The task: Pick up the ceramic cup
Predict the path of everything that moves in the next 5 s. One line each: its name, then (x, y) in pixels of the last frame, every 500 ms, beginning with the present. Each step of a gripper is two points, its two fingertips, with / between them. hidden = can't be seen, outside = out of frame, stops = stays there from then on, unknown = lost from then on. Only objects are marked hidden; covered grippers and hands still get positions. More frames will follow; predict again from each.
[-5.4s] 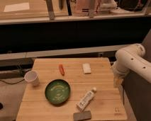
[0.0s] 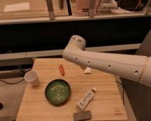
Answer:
robot's right gripper: (85, 69)/(75, 55) (79, 67)/(68, 54) (74, 67)/(62, 55) (70, 67)/(57, 55) (65, 67)/(52, 57) (61, 68)/(50, 60) (57, 70)/(46, 63) (57, 72)/(42, 64) (53, 74)/(38, 67) (45, 73)/(38, 70) (42, 74)/(40, 73)

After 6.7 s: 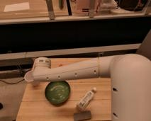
robot's right gripper: (40, 77)/(39, 76) (40, 78)/(38, 77) (39, 78)/(38, 78) (38, 78)/(37, 78) (38, 79)/(37, 79) (37, 80)/(36, 80) (37, 80)/(36, 80) (37, 81)/(36, 81) (37, 82)/(35, 81) (40, 82)/(32, 80) (45, 83)/(29, 78)

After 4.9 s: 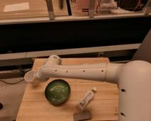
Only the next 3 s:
robot's right gripper: (45, 83)/(29, 78) (46, 83)/(29, 78) (47, 82)/(30, 77) (46, 81)/(30, 75) (46, 80)/(31, 72) (45, 80)/(29, 72) (43, 80)/(27, 73)

